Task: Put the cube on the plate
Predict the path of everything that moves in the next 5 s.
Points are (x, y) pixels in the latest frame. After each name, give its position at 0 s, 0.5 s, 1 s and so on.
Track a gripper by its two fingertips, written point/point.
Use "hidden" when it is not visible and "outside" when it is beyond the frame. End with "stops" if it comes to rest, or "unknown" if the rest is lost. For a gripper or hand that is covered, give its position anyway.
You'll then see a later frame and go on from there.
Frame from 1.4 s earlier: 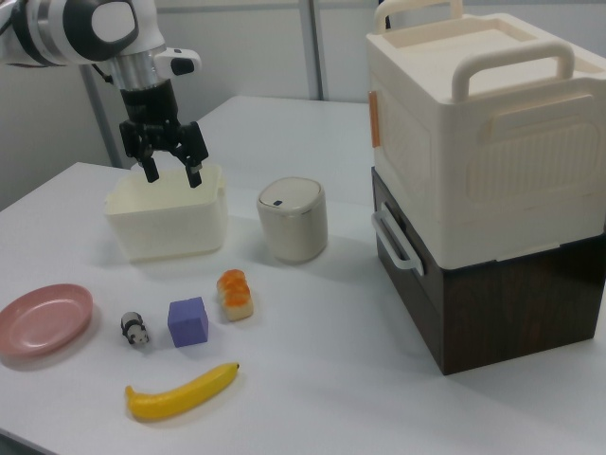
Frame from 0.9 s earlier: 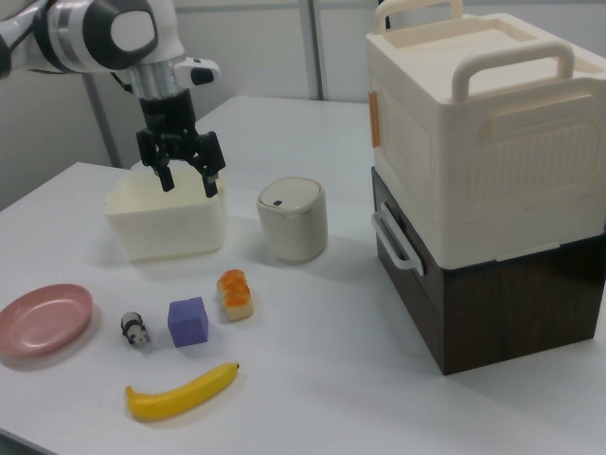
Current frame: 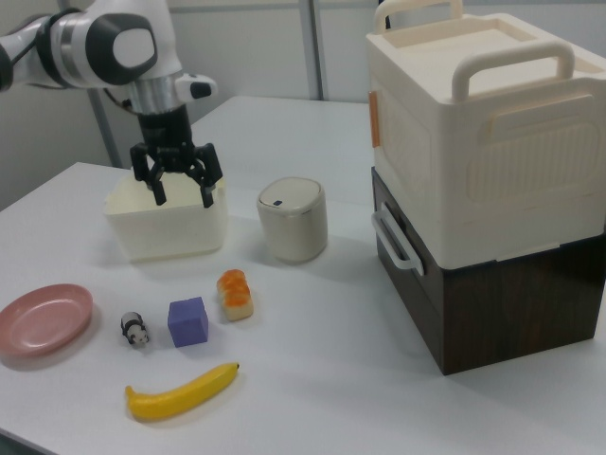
purple cube: (188, 322) (188, 322) (188, 322) (188, 322) (188, 322) (188, 322) (188, 322) (189, 321) (190, 317) (182, 312) (126, 307)
gripper: (209, 206)/(166, 204) (189, 227)/(144, 228) (165, 258)/(119, 262) (153, 285)/(106, 290) (149, 302)/(103, 311) (153, 305)/(107, 315) (173, 277)/(129, 285) (209, 289)/(164, 296) (206, 313)/(169, 320) (205, 300)/(180, 305) (155, 271)/(131, 277)

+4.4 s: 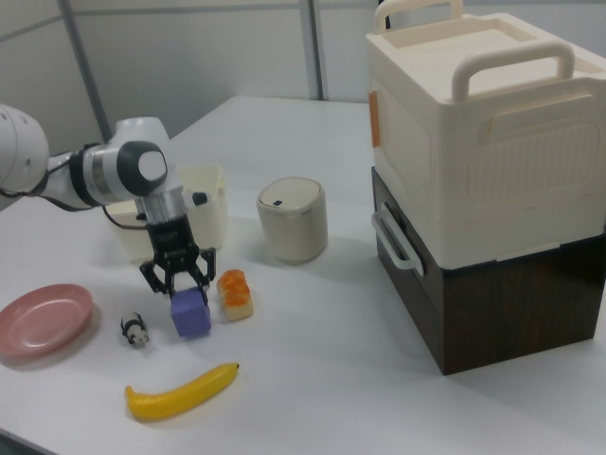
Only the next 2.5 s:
purple cube: (190, 313) (135, 307) (80, 302) (38, 298) (47, 301) (56, 303)
gripper: (205, 305)/(180, 311) (168, 272)/(144, 278) (87, 275)/(63, 282) (51, 290)/(20, 300) (68, 255)/(25, 266) (144, 178)/(106, 184)

